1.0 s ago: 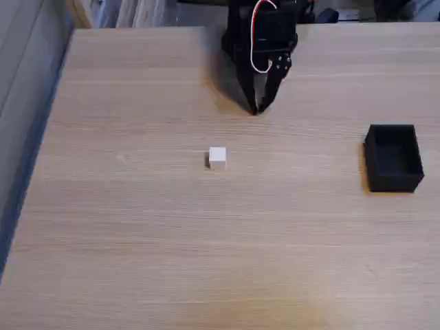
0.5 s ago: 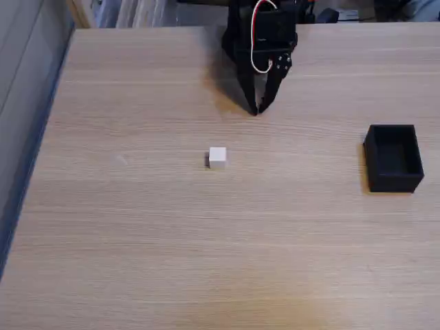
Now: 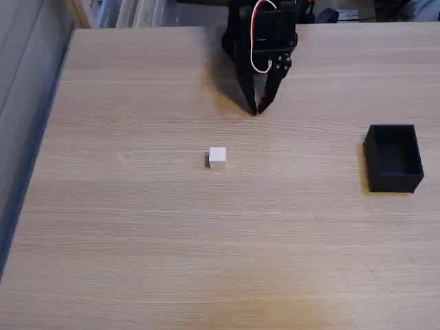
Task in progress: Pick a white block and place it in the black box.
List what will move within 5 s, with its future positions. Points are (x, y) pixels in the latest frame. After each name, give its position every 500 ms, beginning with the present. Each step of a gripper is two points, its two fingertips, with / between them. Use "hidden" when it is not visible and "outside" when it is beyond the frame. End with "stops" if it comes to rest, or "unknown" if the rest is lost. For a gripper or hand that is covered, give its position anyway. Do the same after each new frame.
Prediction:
gripper: (258, 113)/(258, 113) (257, 113)/(257, 113) (254, 113)/(254, 113) (252, 101)/(252, 101) (236, 95)/(243, 95) (218, 107)/(246, 111) (207, 127)/(238, 131) (202, 141)/(233, 145) (204, 154)/(236, 158) (203, 158)/(235, 162) (204, 157)/(215, 158)

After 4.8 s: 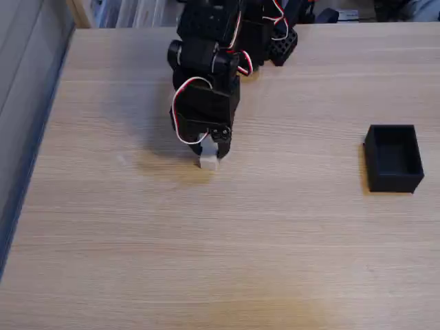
white block: (209, 159) (222, 138) (245, 120) (304, 105) (355, 89) (387, 121) (401, 136) (387, 148) stops
gripper: (204, 157)/(215, 158) (194, 146)/(205, 146) (237, 119)/(249, 118) (295, 105)/(308, 103) (344, 91)/(356, 87) (378, 123)/(390, 119) (392, 138)/(412, 132) (378, 134)/(381, 133) (321, 110)/(321, 110) (280, 107)/(280, 107) (264, 114)/(264, 114)

